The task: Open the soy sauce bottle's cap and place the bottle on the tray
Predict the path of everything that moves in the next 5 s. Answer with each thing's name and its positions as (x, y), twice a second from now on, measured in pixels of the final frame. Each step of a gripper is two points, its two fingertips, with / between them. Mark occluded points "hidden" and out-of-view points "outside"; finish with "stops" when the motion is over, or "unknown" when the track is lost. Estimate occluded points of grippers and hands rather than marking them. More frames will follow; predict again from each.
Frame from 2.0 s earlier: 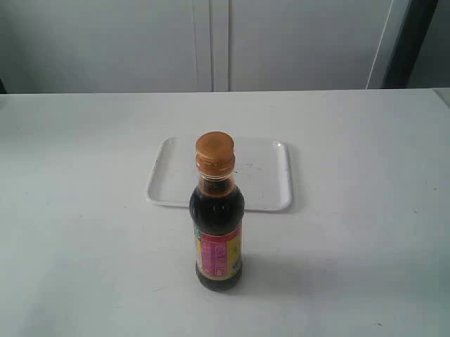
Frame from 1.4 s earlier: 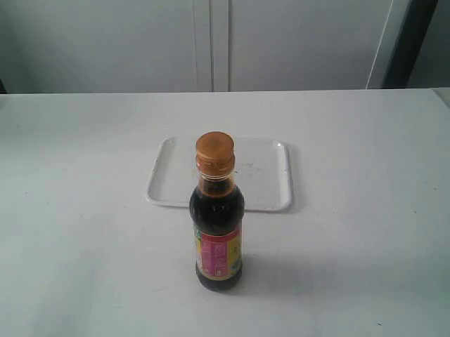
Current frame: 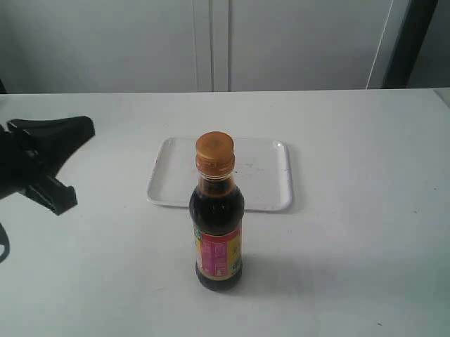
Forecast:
robot's left gripper: (95, 121)/(97, 123) (131, 141)/(169, 183) (192, 176)/(224, 247) (206, 168)/(246, 221) (218, 187)/(254, 236) (218, 188)/(254, 237) (225, 196)/(250, 232) (229, 199)/(252, 239) (237, 204)/(257, 247) stops

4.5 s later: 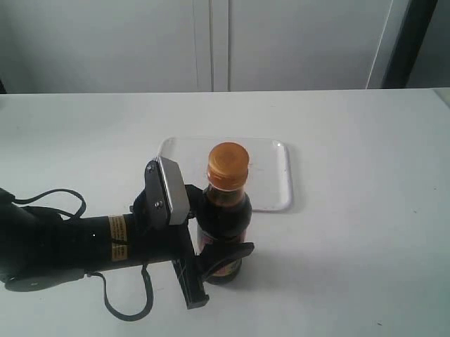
robot's right gripper: outside outside outside (376, 11)/(377, 11) (272, 117)/(272, 117) (235, 141)/(235, 141) (229, 142)/(229, 142) (227, 140)/(227, 140) (221, 139)/(221, 138) (225, 120)/(225, 120) (261, 40)/(262, 40)

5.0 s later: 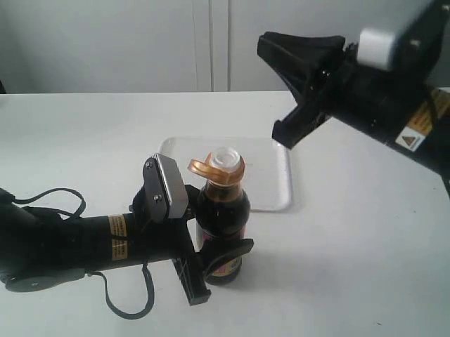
soy sauce bottle with orange flip cap: (222, 216) (222, 215) (222, 215) (217, 208) (214, 178) (219, 114) (215, 105) (218, 108) (217, 118) (219, 123) (217, 122)
robot's left gripper: (236, 203)/(257, 243) (235, 202)/(256, 241) (235, 202)/(256, 241) (229, 196)/(253, 231) (221, 169)/(248, 200) (226, 105)/(259, 130) (217, 97)/(249, 116) (219, 102)/(251, 117) (218, 107)/(249, 120) (217, 116)/(248, 128) (215, 119)/(246, 130)
robot's right gripper: (261, 40)/(262, 40) (315, 53)/(315, 53) (388, 143)/(388, 143) (336, 169)/(336, 169) (352, 173)/(352, 173) (355, 177)/(355, 177) (354, 172)/(354, 172) (354, 171)/(354, 170) stops

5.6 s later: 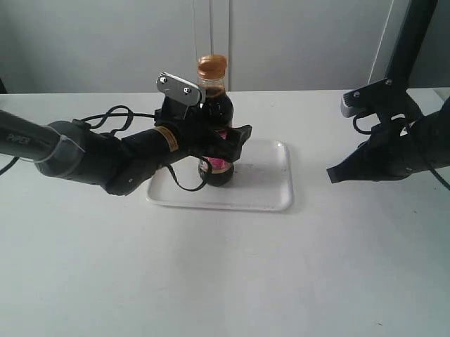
robot's left gripper: (209, 112)/(254, 127) (204, 90)/(252, 108) (207, 49)/(261, 70) (159, 8)/(214, 36) (79, 31)/(82, 33) outside outside outside outside outside outside
robot's right gripper: (353, 167)/(353, 167) (353, 166)/(353, 166) (353, 166)/(353, 166) (353, 166)/(353, 166) (353, 148)/(353, 148) (354, 121)/(354, 121) (398, 170)/(398, 170) (415, 114)/(415, 114) outside outside outside

